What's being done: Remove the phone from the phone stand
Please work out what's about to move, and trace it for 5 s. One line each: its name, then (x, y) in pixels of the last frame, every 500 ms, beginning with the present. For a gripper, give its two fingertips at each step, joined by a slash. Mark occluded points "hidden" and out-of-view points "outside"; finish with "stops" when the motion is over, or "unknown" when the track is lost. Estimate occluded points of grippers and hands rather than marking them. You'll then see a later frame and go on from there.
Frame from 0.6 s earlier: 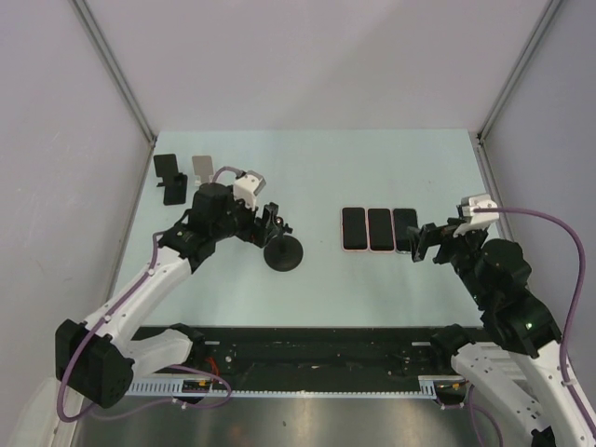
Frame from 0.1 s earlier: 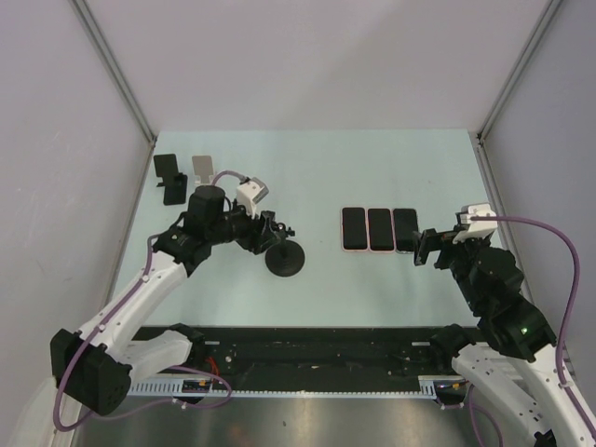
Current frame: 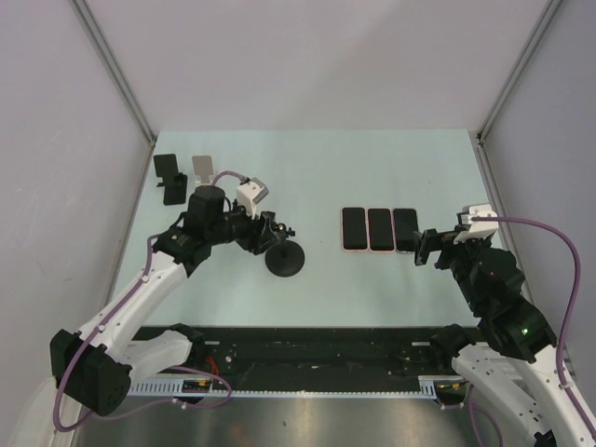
black phone stand with round base: (282, 250) (279, 245) (275, 240) (262, 217) (246, 186) (238, 174) stops
robot's left gripper: (267, 228)/(280, 239) (269, 232)/(279, 240) (271, 234)/(276, 238) (250, 202)/(257, 203) (233, 167)/(240, 166) (227, 156)/(233, 155) (218, 148)/(246, 143) (180, 143)/(215, 134) (130, 211)/(166, 204) (141, 222)/(176, 215) (143, 220)/(178, 214)
robot's right gripper: (415, 232)/(454, 226) (417, 231)/(456, 226) (417, 231)/(456, 226) (417, 232)/(456, 227) (417, 233)/(455, 228) (417, 233)/(455, 228) (417, 232)/(455, 228) (434, 229)/(474, 231) (462, 224)/(502, 236) (473, 221)/(512, 238) (478, 219)/(516, 238)

